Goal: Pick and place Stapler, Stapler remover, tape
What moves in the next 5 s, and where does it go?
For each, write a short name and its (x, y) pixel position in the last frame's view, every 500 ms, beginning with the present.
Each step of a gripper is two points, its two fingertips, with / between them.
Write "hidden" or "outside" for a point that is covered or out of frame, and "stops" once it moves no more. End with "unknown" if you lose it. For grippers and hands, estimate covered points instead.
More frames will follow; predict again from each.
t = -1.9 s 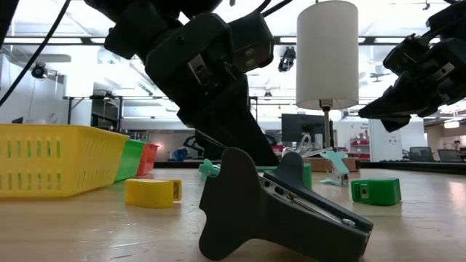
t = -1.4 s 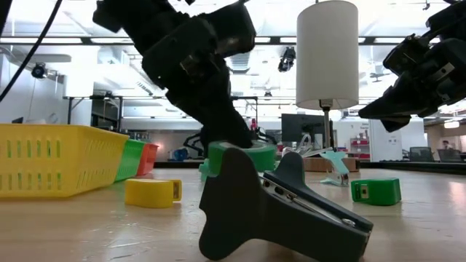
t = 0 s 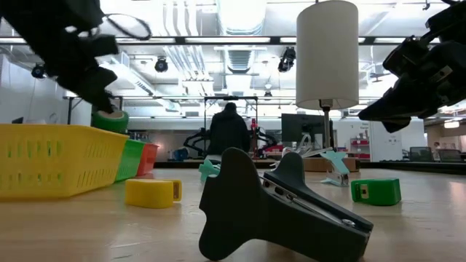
robot's left gripper: (108, 107)/(110, 109) (96, 126)/(98, 126) (102, 113)/(113, 114) (169, 77)/(175, 71) (202, 100)/(207, 98) (237, 80)/(246, 68) (240, 72)/(250, 59) (241, 70)/(251, 55) (244, 65)/(253, 46) (246, 56)/(254, 34) (246, 56)/(254, 34)
robot's right gripper: (359, 117)/(359, 117) (357, 117)/(357, 117) (357, 117)/(357, 117) (357, 117)/(357, 117) (357, 117)/(357, 118) (357, 116)/(357, 116) (356, 95)/(356, 95) outside outside/(447, 24) outside outside

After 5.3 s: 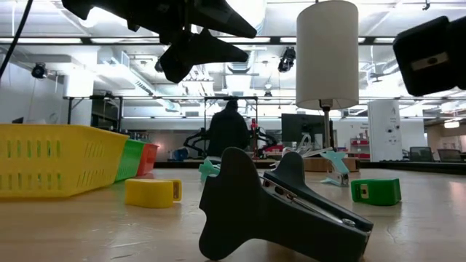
black stapler: hidden hidden hidden (374, 66) (329, 58) (312, 48) (306, 41) (304, 41) (249, 50) (195, 60) (137, 77)
robot's left gripper: (246, 56)/(254, 35) (246, 56)/(254, 35) (246, 56)/(254, 35) (249, 48)/(257, 27) (250, 39)/(258, 19) (259, 41)/(269, 15) (264, 35)/(276, 10) (268, 29)/(274, 17) (264, 21)/(270, 7) (191, 37)/(194, 28) (114, 54)/(113, 45)
robot's right gripper: outside outside outside (419, 66)/(389, 74) (351, 49)/(340, 56) (332, 36)/(324, 44) (329, 33)/(321, 42) (326, 35)/(319, 43) (328, 39)/(319, 49) (342, 43)/(328, 55) (346, 57)/(333, 68)

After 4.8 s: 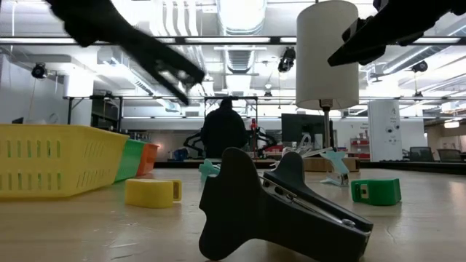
black stapler: (162, 65) (122, 88) (103, 116) hidden hidden hidden hidden hidden hidden hidden hidden
small green tape dispenser: (376, 191) (376, 191) (376, 191) (376, 191) (376, 191) (376, 191) (376, 191) (357, 191) (357, 191) (364, 191) (328, 115)
robot's left gripper: (139, 44)/(139, 35) (95, 67)/(93, 61) (78, 100)/(78, 95) (68, 125)/(68, 117) (99, 82)/(98, 60) (144, 25)/outside outside outside outside outside outside
robot's right gripper: (344, 52)/(331, 63) (347, 59)/(334, 70) (345, 57)/(333, 68) (344, 57)/(332, 68) (344, 58)/(332, 69) (354, 81)/(342, 89) (400, 130)/(364, 136) (396, 200)/(355, 193) (384, 192)/(345, 187) (372, 191)/(356, 189) (336, 118)/(326, 119)

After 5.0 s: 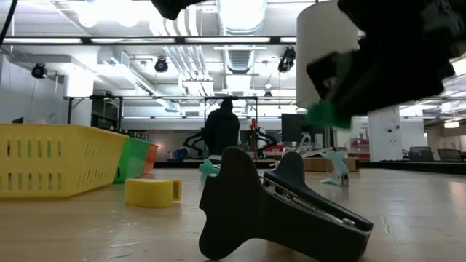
small green tape dispenser: (328, 115) (301, 35) (299, 24) (299, 22) (298, 21) (296, 22) (295, 28) (208, 57) (111, 125) hidden hidden
robot's left gripper: outside (252, 11)/outside (280, 24)/(298, 6) (283, 20)/(297, 4) (286, 19)/(295, 9) (287, 18)/(294, 11) (284, 24)/(289, 19) (206, 53)/(208, 50) (108, 113)/(110, 115) (108, 130)/(110, 131) (117, 122)/(124, 125)
robot's right gripper: (336, 118)/(326, 119) (303, 35)/(298, 39) (301, 18)/(296, 23) (302, 20)/(297, 24) (301, 17)/(296, 22) (300, 14)/(295, 19) (309, 22)/(296, 31) (321, 40)/(303, 50) stops

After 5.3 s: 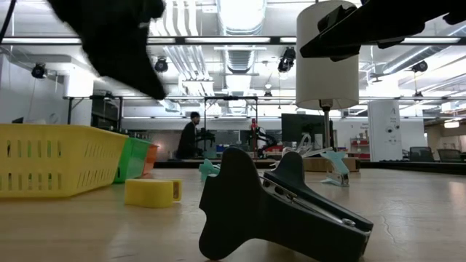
small yellow tape dispenser: (153, 193) (153, 193) (153, 193) (153, 193) (154, 192) (165, 184) (166, 131) (127, 118) hidden hidden hidden
yellow plastic basket: (58, 160) (58, 160) (48, 150) (47, 160) stops
robot's left gripper: (158, 99)/(164, 94) (183, 131)/(171, 117) (162, 197)/(143, 197) (176, 187)/(160, 189) (176, 188)/(162, 192) (184, 182)/(180, 183) (187, 143)/(183, 142) (131, 105)/(129, 106) (105, 132)/(106, 134) (113, 126)/(117, 131) (188, 83)/(192, 82)
robot's right gripper: (321, 44)/(304, 54) (323, 51)/(307, 60) (322, 52)/(308, 60) (321, 51)/(308, 58) (320, 52)/(309, 58) (320, 51)/(308, 57) (319, 52)/(309, 58) (320, 55)/(310, 60) (320, 57)/(313, 62) (319, 57)/(313, 61) (316, 51)/(310, 55)

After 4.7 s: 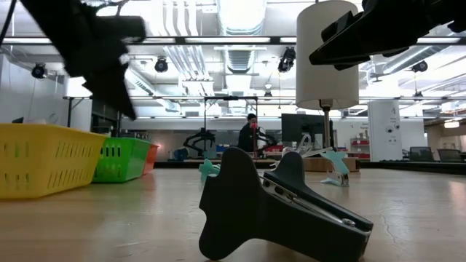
teal staple remover: (218, 172) (218, 172) (218, 172) (218, 172) (217, 170) (221, 138) (110, 97) (41, 99) (8, 131) (13, 156) (13, 167)
robot's left gripper: (128, 114)/(134, 117) (207, 87)/(211, 89) (211, 133)/(212, 142) (212, 159)/(212, 168) (212, 164)/(212, 167) (219, 128)/(219, 128) (117, 55)/(117, 54) (32, 75)/(31, 75) (22, 122)/(21, 122) (43, 134)/(42, 134) (77, 103)/(74, 99)
robot's right gripper: (320, 57)/(312, 61) (315, 48)/(309, 52) (317, 52)/(310, 56) (317, 55)/(312, 58) (319, 60)/(314, 63) stops

